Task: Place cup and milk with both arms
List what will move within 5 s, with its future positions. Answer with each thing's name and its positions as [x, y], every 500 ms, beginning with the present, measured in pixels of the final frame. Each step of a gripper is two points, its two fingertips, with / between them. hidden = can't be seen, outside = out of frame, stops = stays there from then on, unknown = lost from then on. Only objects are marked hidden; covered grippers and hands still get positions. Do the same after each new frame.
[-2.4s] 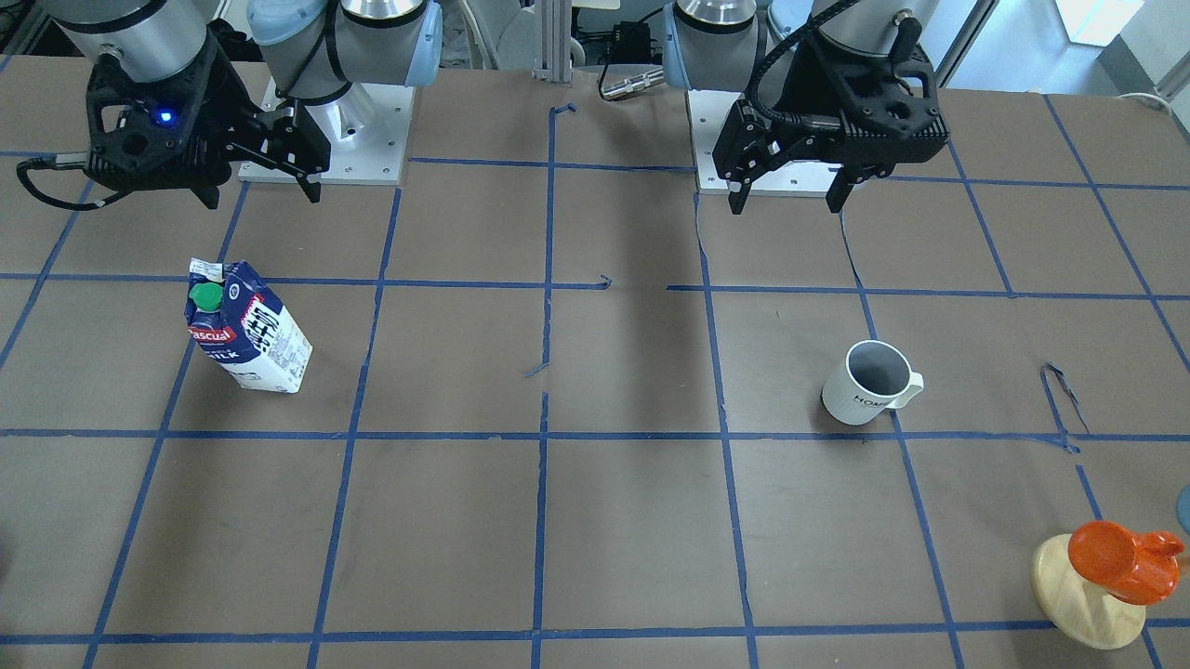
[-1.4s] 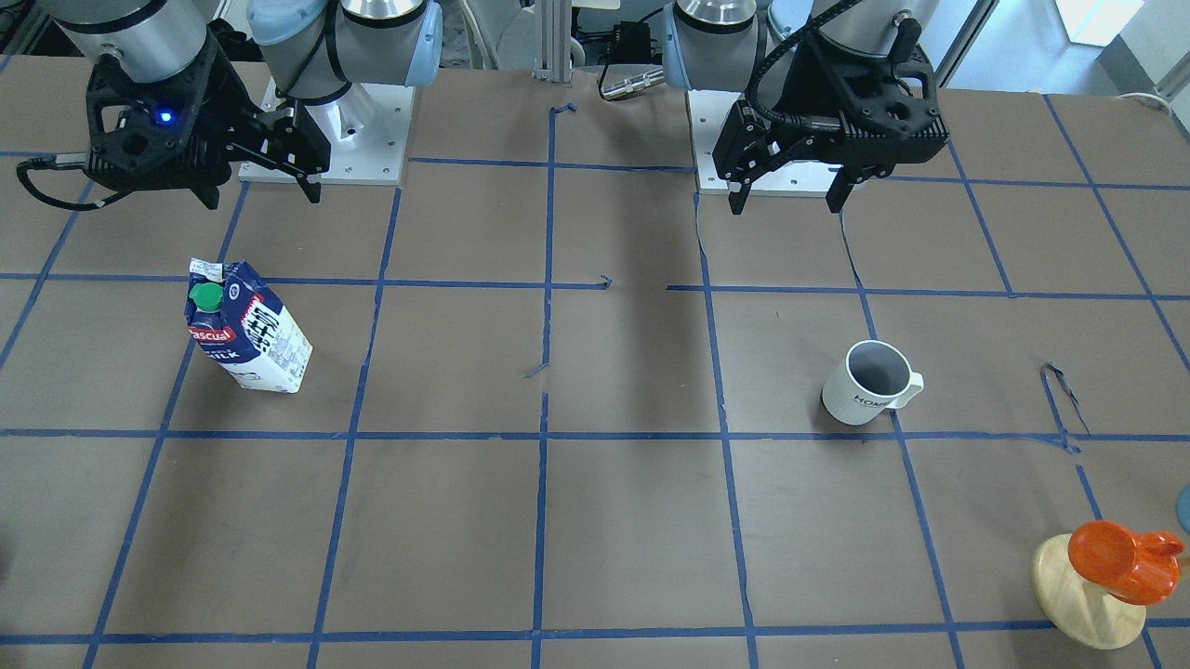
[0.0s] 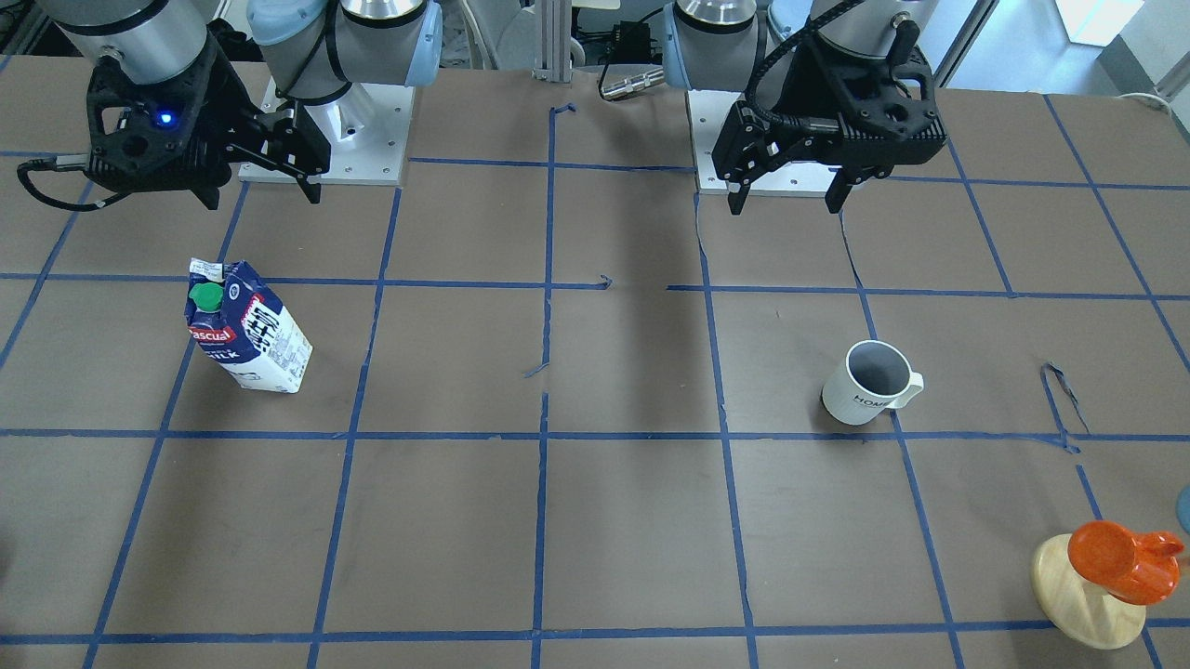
white mug: [868, 383] [868, 383] [868, 383] [868, 383] [868, 383] [868, 383] [868, 383] [868, 383] [849, 389] [751, 376] [591, 312]
robot's left gripper: [826, 207]/[737, 209] [825, 208]/[737, 211] [827, 210]/[740, 212] [829, 209]/[742, 212] [839, 233]/[753, 224] [874, 309]/[801, 293] [882, 365]/[819, 345] [857, 373]/[836, 365] [844, 375]/[841, 374] [723, 361]/[720, 361] [565, 300]/[562, 300]
robot's right gripper: [313, 196]/[221, 202] [311, 203]/[219, 208] [275, 243]/[186, 245] [241, 281]/[151, 284] [251, 307]/[168, 310] [242, 296]/[164, 301] [242, 294]/[164, 297] [242, 300]/[166, 300] [240, 303]/[173, 303] [234, 307]/[187, 305] [226, 308]/[191, 306]

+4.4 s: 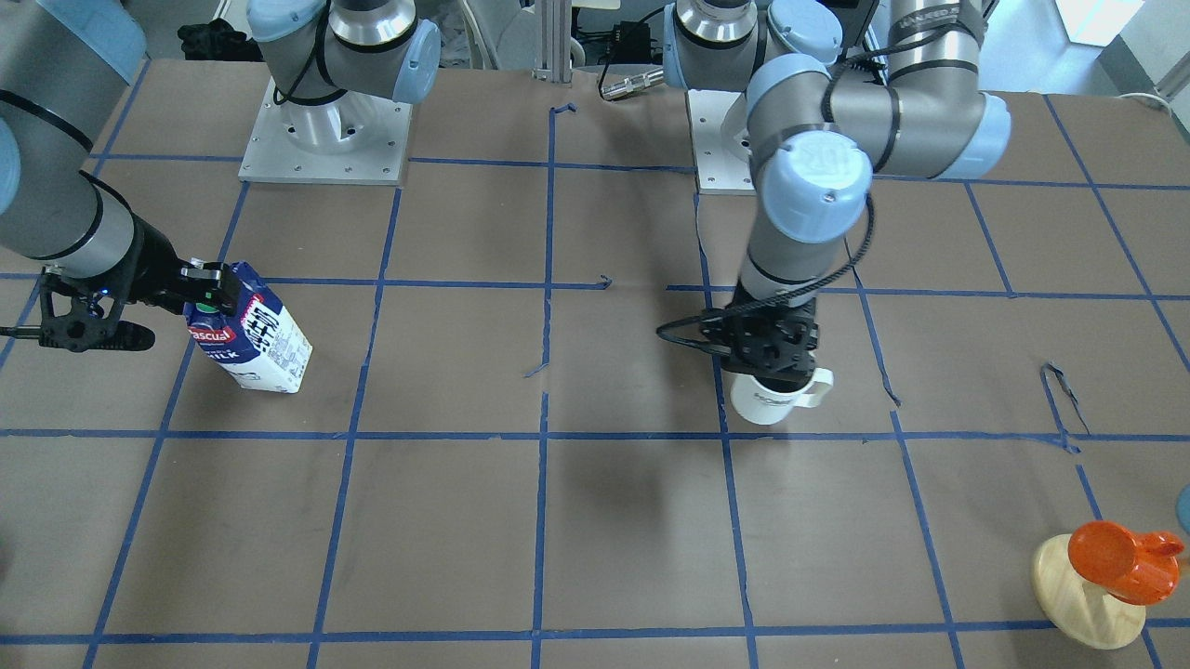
blue and white milk carton: [249, 329] [243, 331] [232, 338] [264, 328] [313, 311] [390, 294] [439, 284] [460, 279] [469, 275] stops
white mug: [773, 385] [614, 321] [555, 287] [541, 278] stops
robot's left gripper: [748, 365]/[745, 365] [580, 308]/[577, 308] [519, 267]/[515, 267] [539, 257]/[499, 258] [608, 276]/[534, 282] [692, 276]/[609, 277] [771, 243]/[686, 240] [804, 218]/[717, 216] [829, 218]/[741, 213] stops
robot's right gripper: [236, 306]/[184, 305] [228, 307]/[192, 306] [209, 312]/[176, 310] [230, 306]/[198, 305] [293, 286]/[261, 286] [383, 260]/[352, 261] [446, 246]/[416, 247] [461, 243]/[431, 245] [468, 242]/[436, 244] [477, 246]/[405, 250] [366, 252]/[277, 254]

